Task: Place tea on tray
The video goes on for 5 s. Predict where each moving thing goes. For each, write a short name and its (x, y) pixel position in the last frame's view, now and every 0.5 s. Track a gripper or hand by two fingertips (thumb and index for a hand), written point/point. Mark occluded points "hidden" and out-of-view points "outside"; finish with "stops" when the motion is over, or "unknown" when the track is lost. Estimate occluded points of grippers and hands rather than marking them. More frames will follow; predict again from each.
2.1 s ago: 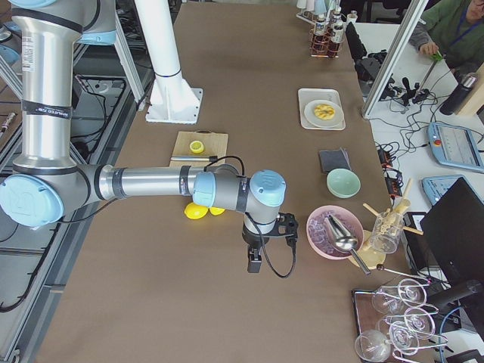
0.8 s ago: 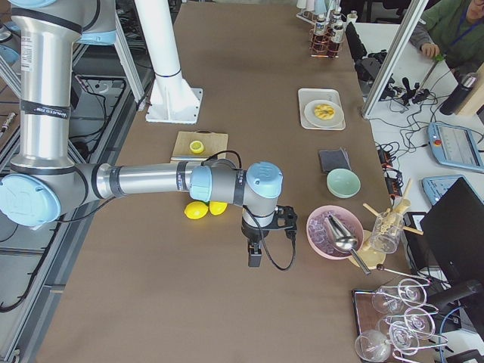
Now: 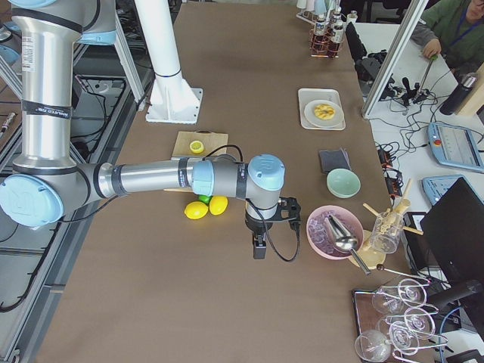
green-handled reacher tool: (423, 83) (416, 78) (411, 74) (411, 79) (412, 81) (412, 83) stops
left gripper: (259, 259)/(259, 255) (260, 260)/(261, 255) (262, 261)/(262, 257) (264, 270)/(264, 265) (278, 259)/(277, 255) (293, 244)/(293, 240) (306, 230)/(306, 226) (307, 220)/(306, 216) (308, 210)/(307, 206) (308, 205)/(307, 201) (309, 205)/(308, 201)

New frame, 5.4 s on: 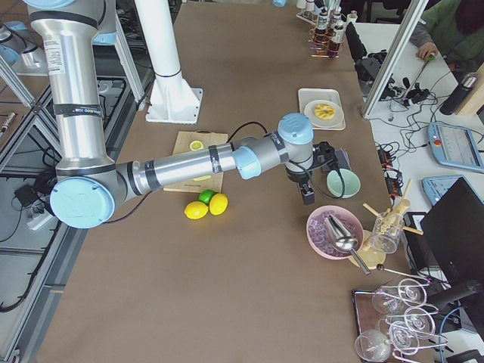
tea bottle with white cap: (321, 28) (319, 18) (318, 7) (301, 33) (283, 64) (269, 78) (257, 90) stops
left gripper: (309, 204)/(309, 200) (309, 204)/(309, 200) (309, 204)/(309, 200) (310, 198)/(310, 194) (312, 191)/(311, 188) (312, 190)/(311, 186) (312, 188)/(311, 184) (313, 187)/(311, 183) (312, 177)/(310, 173) (307, 150)/(305, 147) (303, 123)/(301, 120)
right gripper: (321, 11)/(327, 10) outside outside outside (283, 46)/(289, 44) (267, 61)/(274, 59) (254, 73)/(261, 70) (251, 73)/(262, 67) (251, 66)/(264, 58) (258, 44)/(267, 37) (266, 21)/(270, 17)
hand on the left: (436, 52)/(427, 58) outside outside outside (465, 15)/(463, 24) (463, 18)/(461, 26) stops
hand on the right: (452, 64)/(449, 68) (459, 58)/(459, 65) (467, 52)/(469, 62) outside outside outside outside outside outside outside outside

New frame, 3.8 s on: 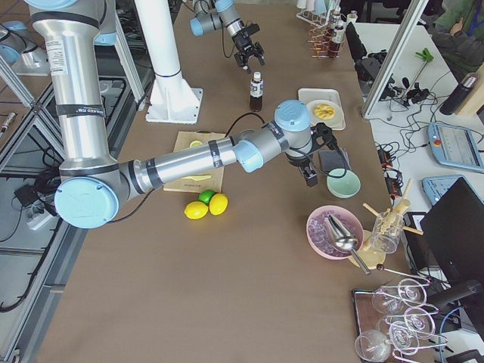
tea bottle with white cap: (256, 92) (256, 92) (256, 92) (256, 92) (256, 92) (256, 92) (256, 92) (256, 92) (268, 84) (281, 76) (294, 70)
left gripper: (313, 186)/(312, 182) (309, 159)/(307, 155) (304, 132)/(302, 129) (298, 106)/(296, 103) (277, 86)/(274, 83) (263, 76)/(260, 73) (259, 76)/(256, 73) (259, 77)/(256, 74) (270, 70)/(267, 67) (284, 61)/(281, 58) (298, 55)/(295, 52)
right gripper: (249, 73)/(263, 64) (256, 51)/(266, 44) (263, 29)/(269, 24) (270, 8)/(272, 5) (266, 6)/(269, 3) (265, 5)/(267, 2) stops

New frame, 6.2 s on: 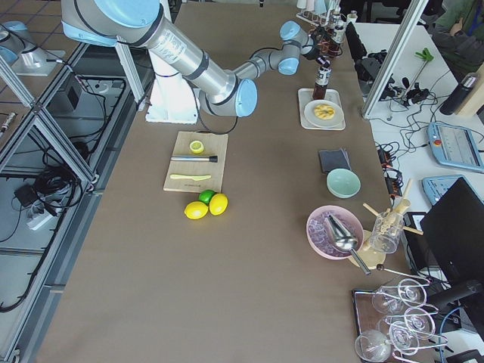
left gripper: (327, 66)/(324, 63) (327, 68)/(323, 63) (326, 73)/(322, 66) (323, 94)/(321, 87) (319, 115)/(320, 108) (310, 144)/(313, 137) (279, 198)/(284, 193) (252, 246)/(258, 244) (247, 253)/(252, 251) (242, 261)/(246, 258) (239, 266)/(241, 262)

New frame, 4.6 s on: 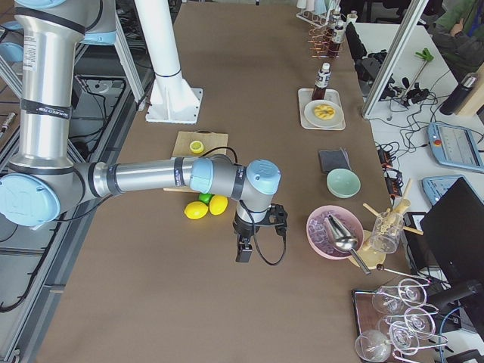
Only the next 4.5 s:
hand on the left: (462, 20)/(460, 28) (462, 20)/(460, 28) (452, 30)/(447, 38) (441, 42)/(434, 49) (433, 50)/(425, 56) stops
hand on the right: outside outside outside outside (450, 50)/(442, 54) (451, 56)/(445, 59) (453, 62)/(448, 65) (454, 65)/(449, 68) stops

